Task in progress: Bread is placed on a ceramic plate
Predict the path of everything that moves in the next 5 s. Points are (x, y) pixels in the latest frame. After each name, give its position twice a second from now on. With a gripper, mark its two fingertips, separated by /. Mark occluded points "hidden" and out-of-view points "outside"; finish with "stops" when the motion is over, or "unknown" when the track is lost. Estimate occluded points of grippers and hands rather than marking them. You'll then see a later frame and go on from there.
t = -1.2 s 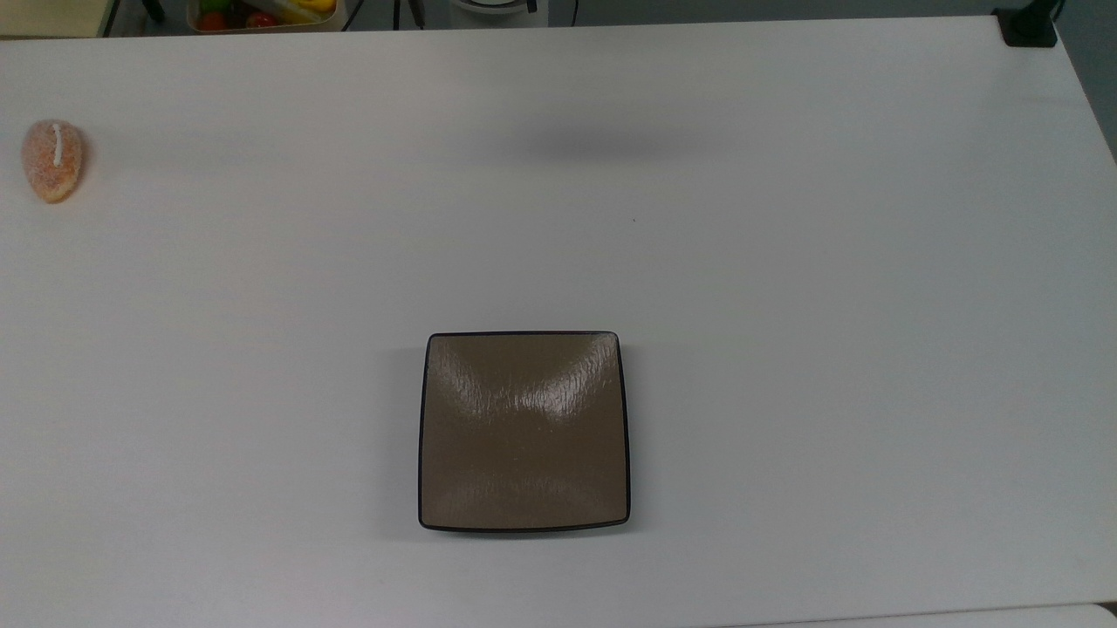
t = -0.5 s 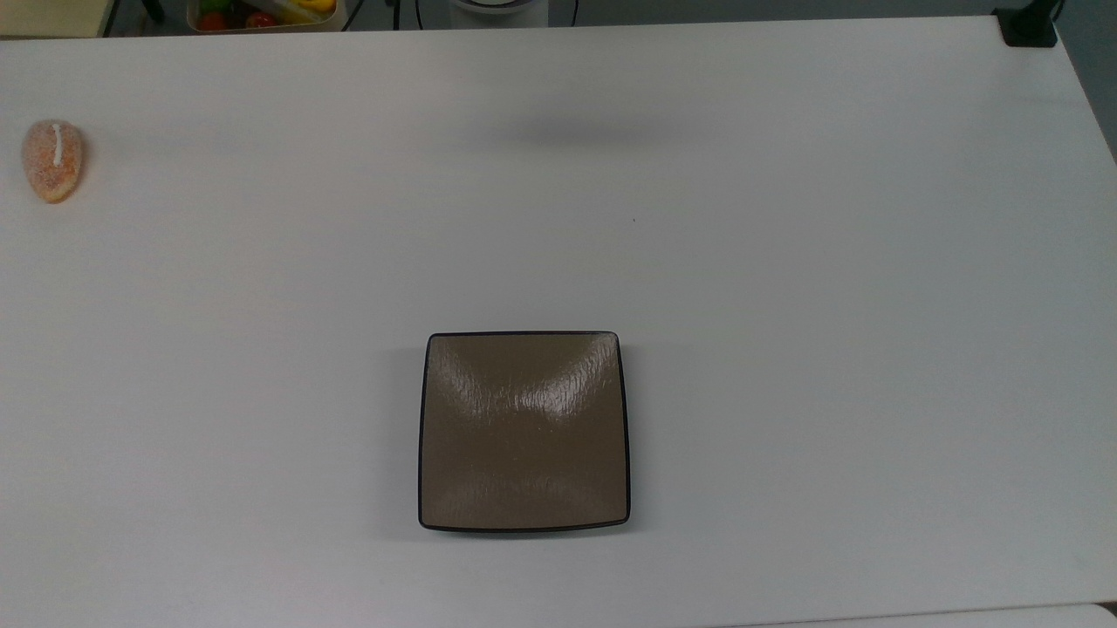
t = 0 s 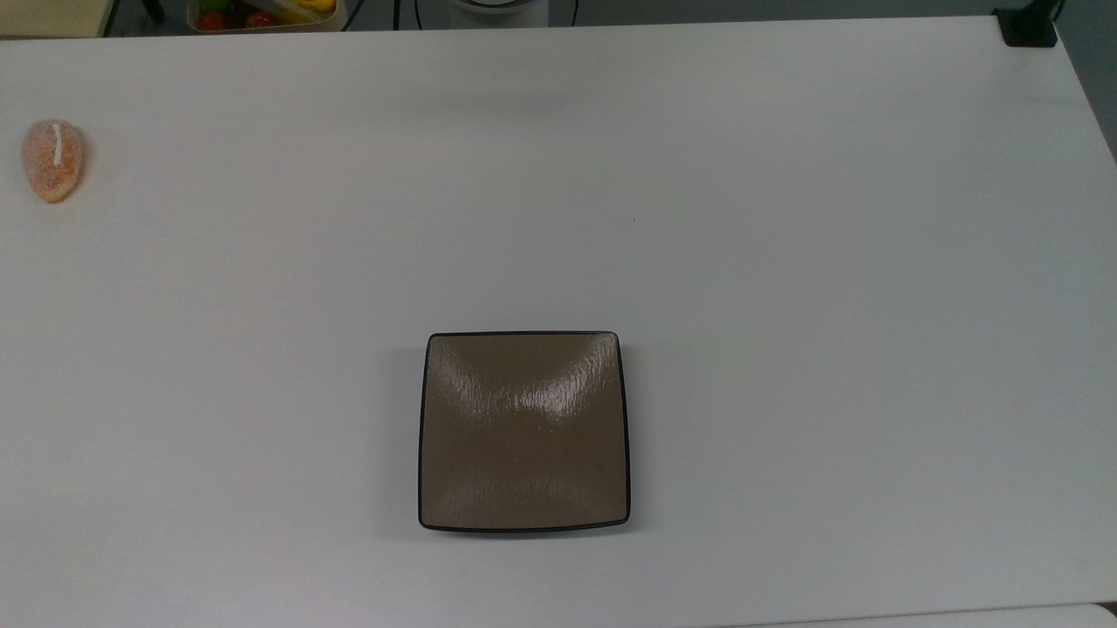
oval bread roll: (52, 161) (52, 161) (52, 161) (52, 161) (52, 161) (54, 161) (55, 161) (51, 146) (106, 95) (241, 71) (366, 169)
gripper: outside (80, 2)/(176, 9) (5, 79)/(93, 90) (7, 138)/(90, 150) (15, 149)/(96, 160) (17, 151)/(98, 157) (36, 157)/(84, 159) (34, 148)/(61, 150) (94, 94)/(124, 92) (225, 58)/(257, 52) (364, 146)/(397, 142)

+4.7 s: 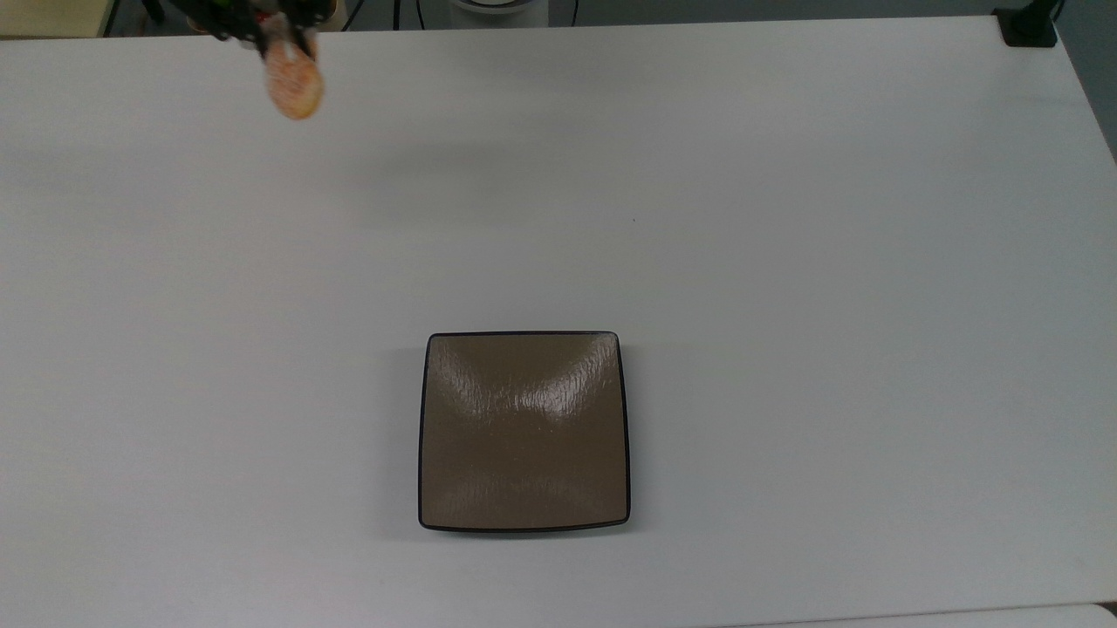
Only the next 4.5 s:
oval bread roll: (291, 68) (402, 218) (482, 365) (508, 416) (522, 437) (534, 436) stops
gripper: (281, 69)/(313, 64) (386, 212)/(419, 209) (464, 362)/(497, 359) (492, 415)/(525, 412) (489, 428)/(550, 420) (473, 418)/(562, 407) (454, 304)/(555, 292) (405, 12)/(513, 2) outside outside

